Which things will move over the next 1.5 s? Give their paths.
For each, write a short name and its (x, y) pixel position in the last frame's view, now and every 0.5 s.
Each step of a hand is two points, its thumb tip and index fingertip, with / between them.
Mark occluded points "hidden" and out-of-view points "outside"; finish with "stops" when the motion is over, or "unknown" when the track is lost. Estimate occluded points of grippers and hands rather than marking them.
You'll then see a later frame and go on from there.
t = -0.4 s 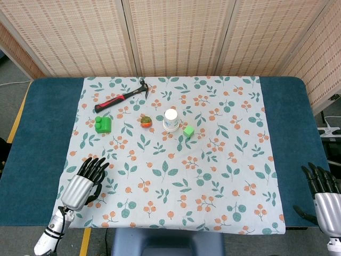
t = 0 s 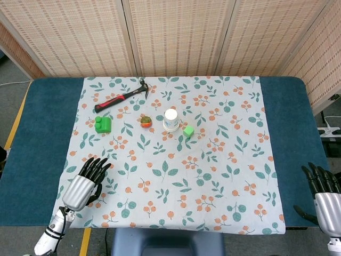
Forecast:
left robot hand: (101, 184)/(111, 164) (103, 179)/(115, 159) (104, 174)/(112, 158) (105, 171)/(111, 157)

